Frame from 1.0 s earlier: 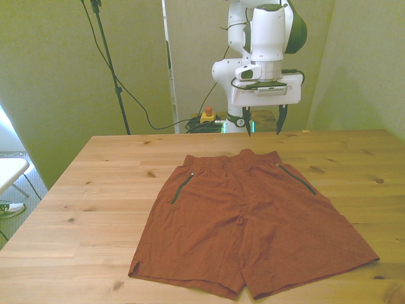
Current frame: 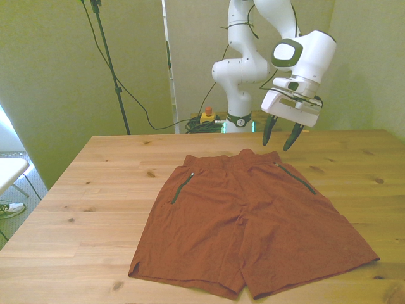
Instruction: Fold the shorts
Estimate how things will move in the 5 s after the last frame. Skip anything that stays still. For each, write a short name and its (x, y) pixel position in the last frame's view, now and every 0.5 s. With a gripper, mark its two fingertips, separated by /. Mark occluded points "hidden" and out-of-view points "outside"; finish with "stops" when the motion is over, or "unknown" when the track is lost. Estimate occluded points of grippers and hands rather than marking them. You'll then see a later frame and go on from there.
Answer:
rust-orange shorts: (246, 228) (246, 228) (246, 228) (246, 228) (246, 228) (246, 227) (242, 224) (230, 219) (223, 223) stops
gripper: (265, 143)/(284, 147) (267, 149)/(284, 154) (259, 151)/(276, 158) (264, 154)/(276, 159) (268, 157)/(274, 159) (272, 152)/(273, 152) (262, 125)/(262, 125) (221, 117)/(221, 117) (197, 148)/(197, 148) (176, 145)/(180, 146) (181, 121)/(201, 128)

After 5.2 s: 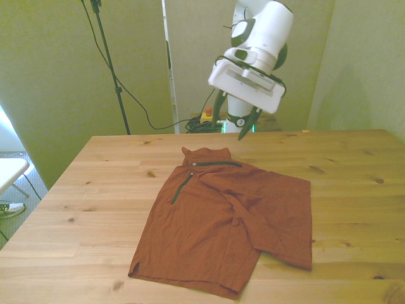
rust-orange shorts: (221, 222) (221, 222) (221, 222) (221, 222) (221, 222) (221, 222) (222, 222) (222, 221) (215, 224) (199, 229) (191, 230)
gripper: (217, 128)/(238, 138) (266, 145)/(282, 156) (286, 165)/(301, 172) (283, 174)/(298, 180) (281, 178)/(296, 185) (286, 186)/(295, 190) (298, 192)/(300, 192) (300, 194)/(300, 194) (263, 173)/(263, 173) (176, 165)/(176, 165) (126, 189)/(126, 189)

